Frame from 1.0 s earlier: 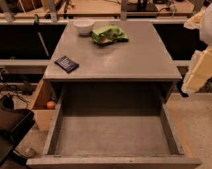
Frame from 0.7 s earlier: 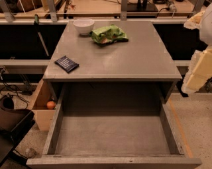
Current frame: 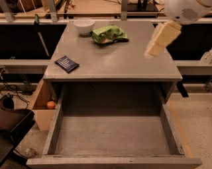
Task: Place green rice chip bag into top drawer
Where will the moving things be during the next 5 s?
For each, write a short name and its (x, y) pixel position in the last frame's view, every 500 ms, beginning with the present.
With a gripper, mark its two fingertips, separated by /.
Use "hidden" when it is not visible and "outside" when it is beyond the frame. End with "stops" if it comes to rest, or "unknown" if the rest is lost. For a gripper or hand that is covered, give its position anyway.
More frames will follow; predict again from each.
robot gripper with yellow fingers: (148, 56)/(155, 1) (128, 38)/(135, 0) (108, 20)/(115, 0) (108, 28)/(114, 3) (103, 36)/(111, 12) (100, 42)/(108, 20) (99, 46)/(107, 25) (99, 44)/(103, 29) (98, 42)/(101, 33) (99, 39)/(101, 33) (101, 35)/(103, 31)

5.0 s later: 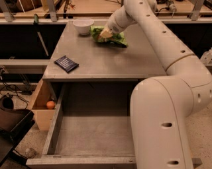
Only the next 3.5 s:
green rice chip bag: (109, 36) (114, 30) (122, 24) (128, 37) (136, 70) (134, 91) stops
robot gripper with yellow fingers: (101, 35)/(103, 31) (107, 28)/(109, 24) (114, 21)/(116, 17) (121, 32)/(123, 28) (130, 65)/(132, 60) (131, 88)/(133, 81) stops

